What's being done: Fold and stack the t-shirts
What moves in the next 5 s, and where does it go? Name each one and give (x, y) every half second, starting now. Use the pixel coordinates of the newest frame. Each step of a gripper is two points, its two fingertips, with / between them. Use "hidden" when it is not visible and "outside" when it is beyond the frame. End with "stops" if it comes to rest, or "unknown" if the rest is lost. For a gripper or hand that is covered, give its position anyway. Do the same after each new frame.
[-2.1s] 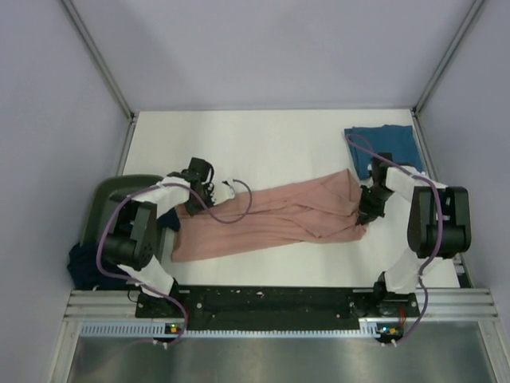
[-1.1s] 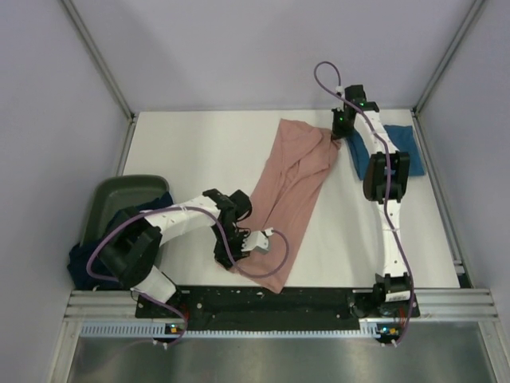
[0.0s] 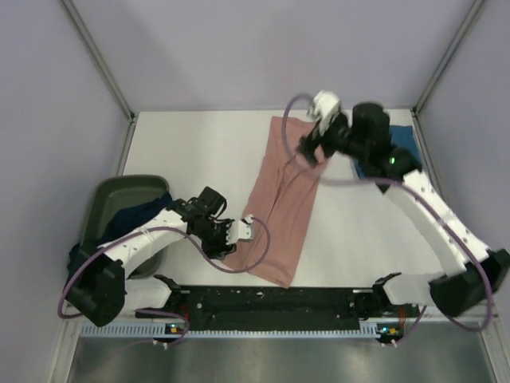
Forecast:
pink printed t-shirt: (284, 203) (285, 201) (288, 198) (290, 195) (292, 192) (293, 180) (293, 176) (293, 176) (293, 176) (293, 176) (286, 199)
robot's left gripper: (224, 246)/(223, 259) (238, 273)/(235, 281) (236, 265)/(230, 281) (244, 263)/(242, 267) (252, 249)/(252, 249) (263, 188)/(263, 188) (263, 177)/(263, 177) (246, 135)/(253, 142) (258, 210)/(257, 225) (253, 214)/(253, 214) (237, 242)/(237, 242)
robot's right gripper: (297, 147)/(316, 124) (296, 273)/(293, 247) (298, 292)/(292, 273) (298, 288)/(298, 287) (304, 261)/(304, 260) (315, 197)/(315, 196) (317, 182)/(318, 181) (328, 146)/(338, 138) (302, 236)/(305, 218) (309, 231)/(309, 231) (305, 253)/(305, 253)

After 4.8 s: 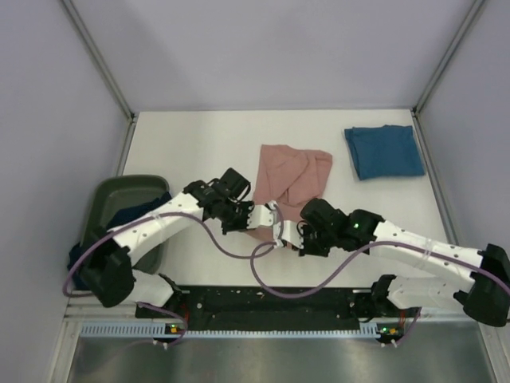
pink printed t-shirt: (289, 194) (281, 210) (286, 198) (286, 191) (286, 191) (286, 191) (285, 193) (303, 181) (340, 164) (365, 146) (373, 140)
robot's left gripper: (244, 231)/(244, 231) (242, 210)/(242, 210) (262, 165)/(262, 165) (263, 158)/(265, 162) (244, 146)/(254, 156) (244, 187)/(254, 195) (248, 197)/(257, 204) (230, 177)/(248, 191) (225, 175)/(244, 189) stops
robot's right gripper: (305, 248)/(305, 248) (316, 219)/(316, 218) (325, 181)/(326, 181) (323, 177)/(324, 177) (322, 161)/(341, 160) (306, 194)/(321, 205) (307, 196)/(307, 197) (321, 174)/(321, 174) (357, 147)/(357, 147) (376, 119)/(377, 118) (397, 124)/(397, 123)

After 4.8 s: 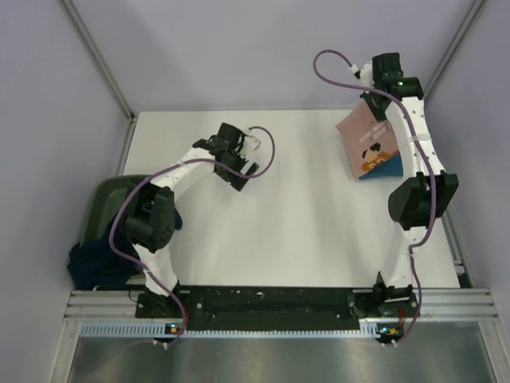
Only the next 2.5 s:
pink printed t-shirt: (371, 138) (377, 142) (382, 146) (386, 148) stops
robot's left gripper: (223, 172)/(242, 187) (221, 172)/(240, 187) (219, 170)/(238, 186) (204, 169)/(224, 186) (187, 201)/(211, 212) (185, 196)/(210, 204)
robot's right gripper: (386, 116)/(386, 116) (411, 137)/(412, 136) (409, 136)/(437, 127) (373, 142)/(406, 138) (350, 197)/(377, 194) (353, 196)/(380, 194)

